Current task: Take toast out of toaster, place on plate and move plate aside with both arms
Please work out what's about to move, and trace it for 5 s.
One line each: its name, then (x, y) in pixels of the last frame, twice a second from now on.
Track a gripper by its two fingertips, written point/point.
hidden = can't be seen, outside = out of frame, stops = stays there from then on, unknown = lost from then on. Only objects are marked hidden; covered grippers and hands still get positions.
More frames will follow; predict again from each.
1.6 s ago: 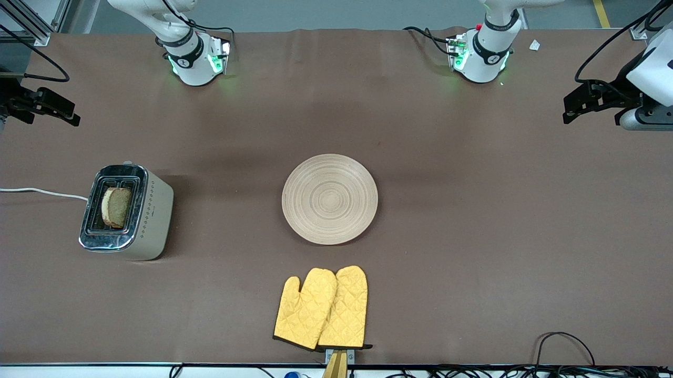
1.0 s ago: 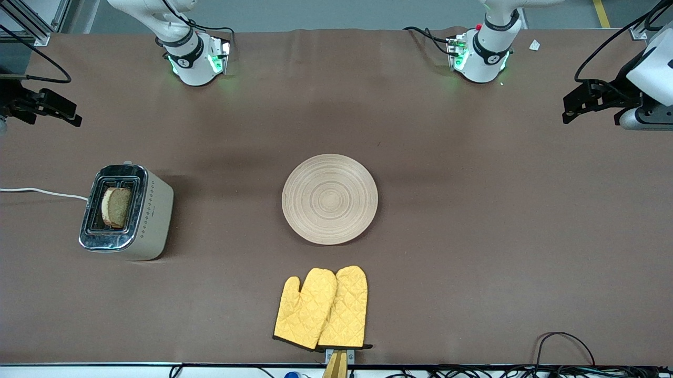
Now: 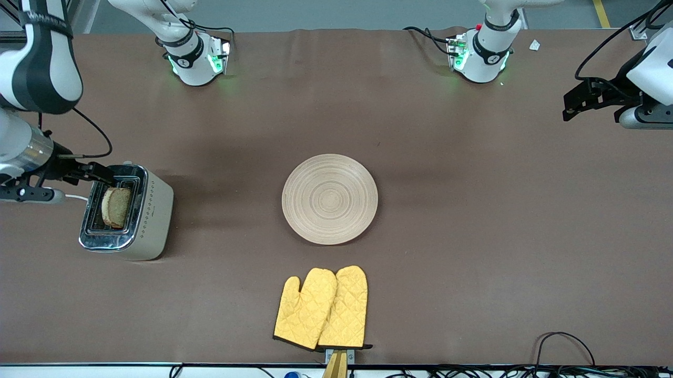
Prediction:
slice of toast: (117, 208) (117, 208) (117, 207) (126, 193) (143, 182) (209, 182) (276, 182) (310, 186) (313, 193) (309, 191) (307, 191)
robot's right gripper: (77, 182)/(112, 184) (92, 205)/(123, 205) (108, 207)/(115, 207) (87, 192)/(89, 192) (133, 177)/(136, 177) (211, 181)/(213, 181) (274, 183)/(275, 184) (304, 183)/(305, 183) (303, 189)/(304, 189) (293, 187)/(296, 187) (279, 188)/(296, 188)

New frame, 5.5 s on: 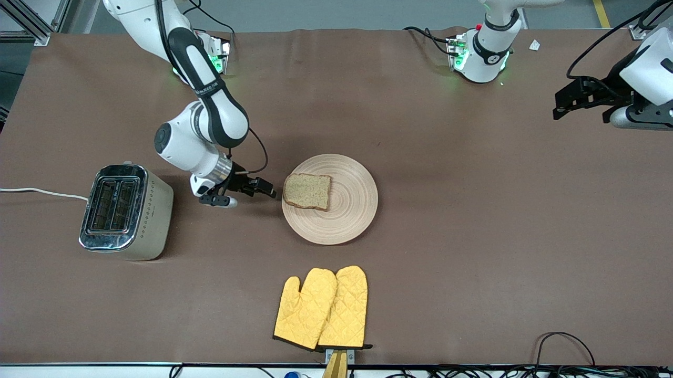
slice of toast: (307, 191) (307, 191) (307, 191) (307, 191) (307, 191) (307, 191) (307, 191) (306, 191) (308, 195) (327, 206) (404, 236)
round wooden plate: (330, 198) (330, 198) (330, 198) (330, 198) (330, 198) (330, 198) (330, 198) (329, 199) (331, 202) (353, 212) (434, 241)
robot's left gripper: (556, 116)/(601, 119) (494, 156)/(527, 164) (421, 196)/(444, 205) (394, 210)/(405, 220) (371, 211)/(377, 219) (368, 210)/(373, 216) (367, 210)/(372, 215) (364, 209)/(366, 211) (362, 211)/(363, 212) (393, 220)/(394, 222) (487, 245)/(487, 245)
robot's right gripper: (254, 194)/(274, 195) (181, 180)/(205, 177) (83, 152)/(117, 147) (41, 139)/(83, 136) (28, 132)/(73, 130) (28, 130)/(73, 128) (34, 130)/(78, 127) (32, 134)/(77, 131) (40, 132)/(85, 128) (59, 107)/(104, 101) (54, 105)/(101, 100)

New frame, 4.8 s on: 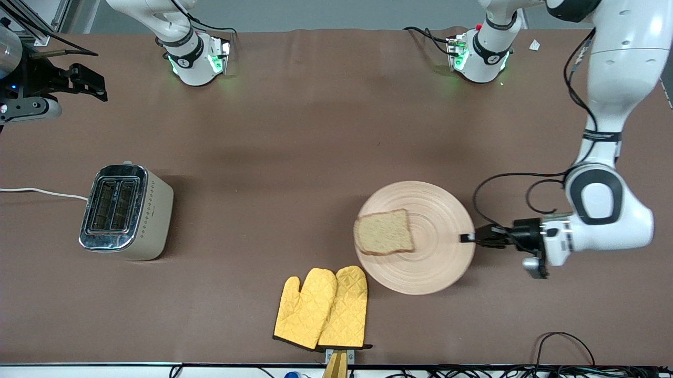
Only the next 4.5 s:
slice of toast: (384, 232) (441, 245) (461, 246) (463, 241) (465, 234) stops
round wooden plate: (414, 237) (470, 247) (488, 247) (489, 242) (491, 235) stops
robot's left gripper: (461, 239)/(462, 240) (520, 246)/(520, 246) (529, 243)/(529, 243) (529, 239)/(529, 240) (529, 232)/(530, 234) (539, 230)/(546, 238) (568, 227)/(581, 240) (596, 205)/(630, 214) (610, 175)/(653, 181) (598, 149)/(649, 157)
robot's right gripper: (59, 103)/(104, 97) (46, 112)/(93, 107) (45, 112)/(93, 107) (43, 112)/(91, 108) (42, 114)/(90, 110) (42, 118)/(90, 113) (18, 120)/(66, 119) stops

